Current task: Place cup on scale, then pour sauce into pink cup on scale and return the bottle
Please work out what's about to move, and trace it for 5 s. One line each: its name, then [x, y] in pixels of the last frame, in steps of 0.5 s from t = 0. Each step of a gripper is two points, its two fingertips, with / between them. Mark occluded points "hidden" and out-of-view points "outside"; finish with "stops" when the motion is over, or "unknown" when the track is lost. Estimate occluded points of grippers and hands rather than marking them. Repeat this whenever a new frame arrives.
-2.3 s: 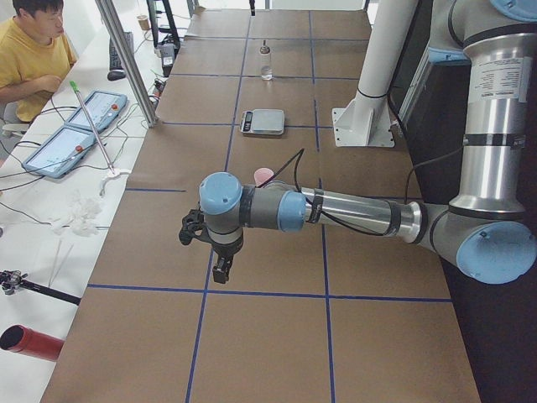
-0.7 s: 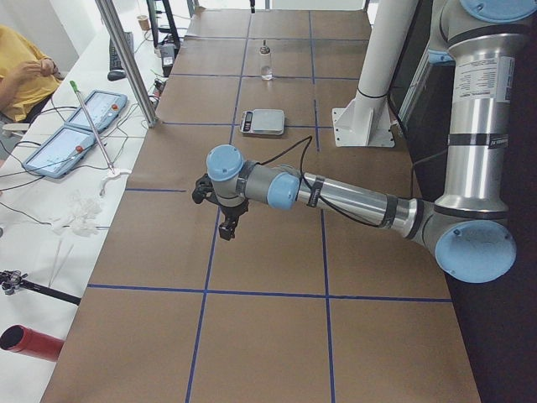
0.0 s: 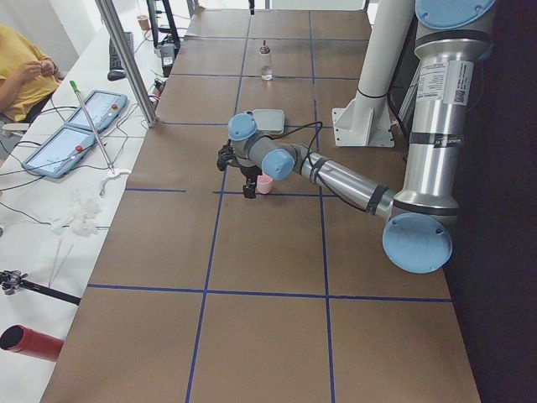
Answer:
pink cup: [264, 181] [264, 181] [265, 180] [266, 179] [267, 173] [266, 146] [266, 120] [263, 111] stops
robot's left gripper: [255, 196]/[261, 175] [260, 195]/[265, 176] [262, 193]/[267, 177] [264, 192]/[268, 179] [266, 184]/[266, 183] [257, 156]/[258, 155] [266, 121]/[266, 120] [268, 112]/[268, 111] stops

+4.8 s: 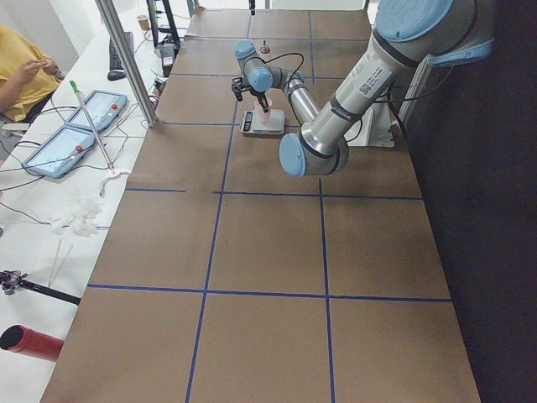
robot's left gripper: [267, 112]/[267, 112] [269, 115]/[267, 112] [273, 112]/[269, 99] [271, 110]/[266, 93] [267, 110]/[262, 94] [263, 116]/[259, 98] [259, 119]/[256, 101] [253, 123]/[251, 105] [244, 141]/[246, 123] [239, 152]/[243, 134] [239, 152]/[243, 134]
robot's right gripper: [254, 15]/[252, 9] [253, 14]/[251, 9] [255, 13]/[253, 9] [259, 16]/[257, 12] [266, 29]/[264, 25] [271, 36]/[269, 31] [276, 47]/[273, 41] [278, 58]/[277, 50] [278, 64]/[278, 55] [274, 68]/[275, 58] [271, 71]/[272, 61]

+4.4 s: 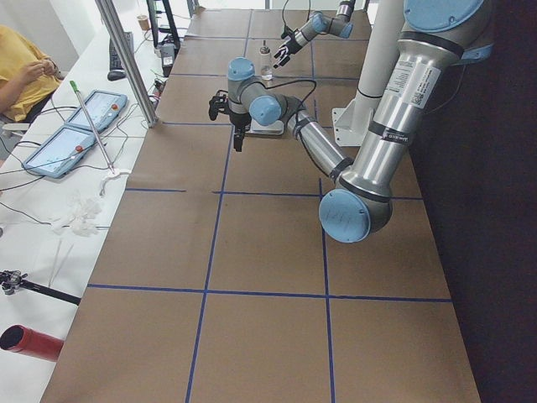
robot's right gripper: [275, 66]/[276, 57] [272, 71]/[272, 61] [270, 70]/[271, 60] [270, 70]/[271, 60] [269, 72]/[270, 62] [269, 73]/[269, 63] [267, 72]/[268, 62] [265, 71]/[266, 61] [263, 70]/[265, 60] [261, 68]/[262, 61] [259, 64]/[259, 56]

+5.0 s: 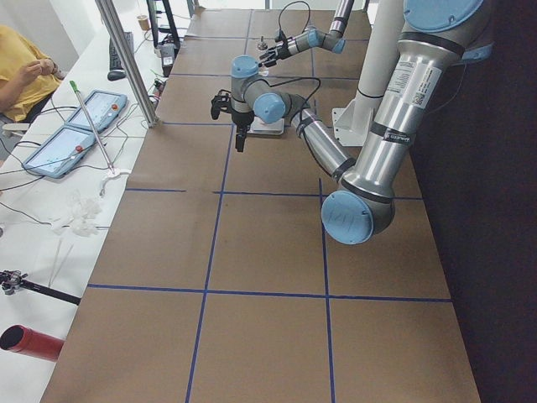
clear glass sauce bottle: [263, 60] [266, 65] [268, 70] [270, 72] [270, 73] [269, 75] [266, 78] [265, 77] [265, 74] stops
robot's left gripper: [241, 151]/[244, 134] [239, 152]/[243, 135] [227, 166]/[235, 149] [219, 180]/[229, 162] [220, 185]/[229, 167] stops
robot's right gripper: [259, 63]/[259, 56] [260, 66]/[260, 58] [264, 77]/[264, 67] [269, 83]/[267, 71] [269, 81]/[266, 68] [269, 82]/[265, 69] [267, 81]/[264, 69] [266, 79]/[262, 67] stops

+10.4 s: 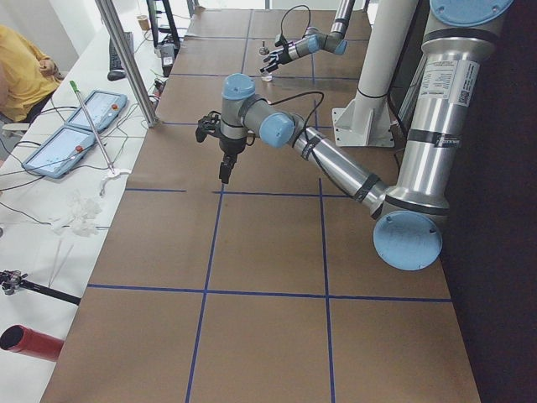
robot's left gripper: [225, 182]/[233, 163] [226, 181]/[233, 162] [226, 180]/[233, 161] [226, 181]/[233, 162] [227, 183]/[234, 164] [229, 186]/[238, 166] [226, 198]/[237, 177] [223, 213]/[234, 191] [223, 246]/[234, 219] [231, 267]/[243, 240] [233, 269]/[244, 242]
robot's right gripper: [262, 70]/[264, 61] [267, 69]/[269, 60] [275, 66]/[276, 56] [284, 59]/[284, 50] [283, 53]/[282, 45] [274, 40]/[273, 32] [260, 19]/[259, 12] outside outside stops

